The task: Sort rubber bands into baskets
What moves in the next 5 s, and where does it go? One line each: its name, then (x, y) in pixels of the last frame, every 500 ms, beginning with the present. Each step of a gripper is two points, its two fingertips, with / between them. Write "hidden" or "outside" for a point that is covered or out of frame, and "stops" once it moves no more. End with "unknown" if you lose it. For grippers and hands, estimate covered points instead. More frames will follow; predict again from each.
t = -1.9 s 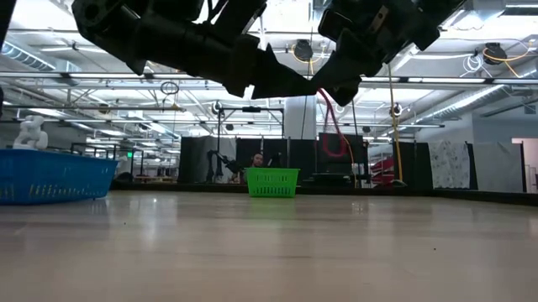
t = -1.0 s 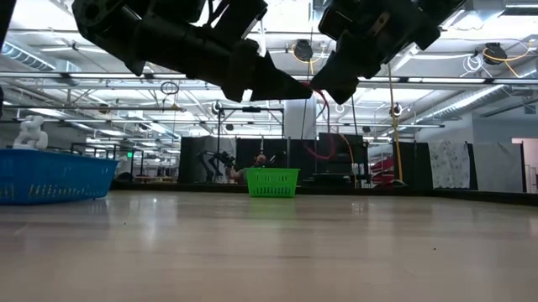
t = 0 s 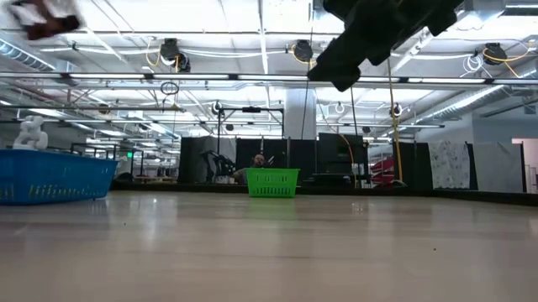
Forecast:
robot's left gripper: outside outside outside outside outside outside (49, 71)/(18, 41) (221, 10)/outside (214, 26)/(208, 18) (174, 36)/(168, 29) (152, 52)/(148, 44)
robot's right gripper: (317, 66)/(308, 78) (337, 60)/(325, 75) (337, 61)/(325, 75) (337, 61)/(325, 75) (338, 62)/(325, 76) (338, 62)/(325, 76) (335, 59)/(324, 74) (331, 60)/(320, 74) (315, 48)/(308, 57) (369, 42)/(361, 50) (395, 41)/(390, 50)

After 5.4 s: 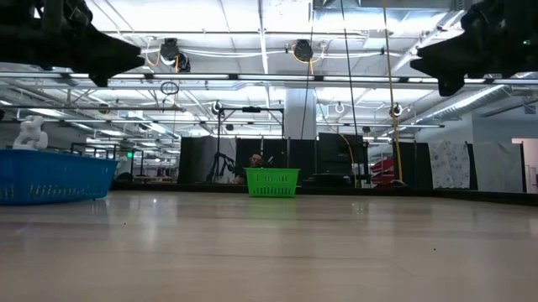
robot's left gripper: (144, 61)/(140, 52) (145, 79)/(141, 70) (147, 88)/(142, 78) (148, 93)/(145, 86) stops
robot's right gripper: (414, 56)/(407, 65) (422, 62)/(416, 72) (415, 82)/(409, 90) (412, 91)/(407, 99) stops

